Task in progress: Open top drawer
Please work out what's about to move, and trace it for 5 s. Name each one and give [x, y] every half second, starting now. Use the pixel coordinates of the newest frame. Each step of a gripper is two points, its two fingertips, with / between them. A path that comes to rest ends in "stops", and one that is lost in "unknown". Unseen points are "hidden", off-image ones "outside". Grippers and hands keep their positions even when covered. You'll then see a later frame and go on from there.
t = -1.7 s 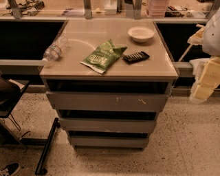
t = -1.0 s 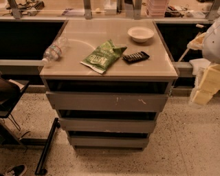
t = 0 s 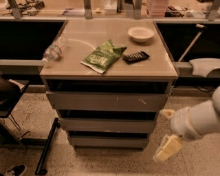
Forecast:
robot gripper: [161, 112]/[156, 160] [159, 115]/[153, 162] [157, 107]/[146, 153] [154, 96]/[137, 142] [152, 92]/[134, 138] [148, 85]/[127, 126] [144, 81]/[122, 120] [140, 81]/[119, 121] [131, 82]/[111, 121] [131, 82]/[112, 121] [128, 84]/[110, 120]

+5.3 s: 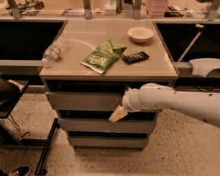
gray top drawer: [107, 96] [107, 96] [107, 97] [107, 97] [107, 98] [106, 99] [106, 100] [106, 102] [105, 103] [106, 104] [106, 105]
robot gripper: [126, 86]/[110, 120] [128, 86]/[110, 120] [127, 87]/[112, 115] [124, 90]/[114, 109] [122, 92]/[116, 103] [121, 95]/[116, 105] [120, 98]/[116, 107] [120, 100]/[116, 109] [119, 102]/[115, 111] [120, 103]/[116, 112] [121, 105]/[117, 114]

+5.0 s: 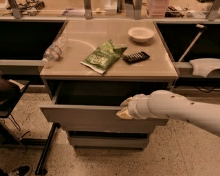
gray top drawer: [106, 105] [106, 107] [105, 107] [105, 108] [105, 109] [105, 111] [105, 112] [105, 112] [105, 113] [105, 114] [104, 115]
robot gripper: [121, 105]/[117, 114] [121, 108]/[117, 117] [121, 109]/[117, 118] [122, 110]/[118, 120] [122, 112]/[118, 121] [123, 114]/[119, 124] [123, 116]/[119, 126] [123, 116]/[119, 126] [124, 117]/[120, 127] [124, 119]/[120, 128] [124, 121]/[120, 131]

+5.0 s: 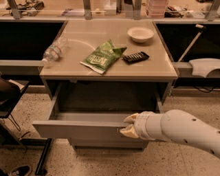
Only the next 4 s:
robot gripper: [124, 121]/[120, 131] [124, 122]/[120, 132] [124, 123]/[120, 133] [125, 125]/[121, 134] [125, 126]/[121, 136] [125, 126]/[121, 136] [126, 127]/[122, 137] [127, 125]/[122, 137] [131, 120]/[123, 137]

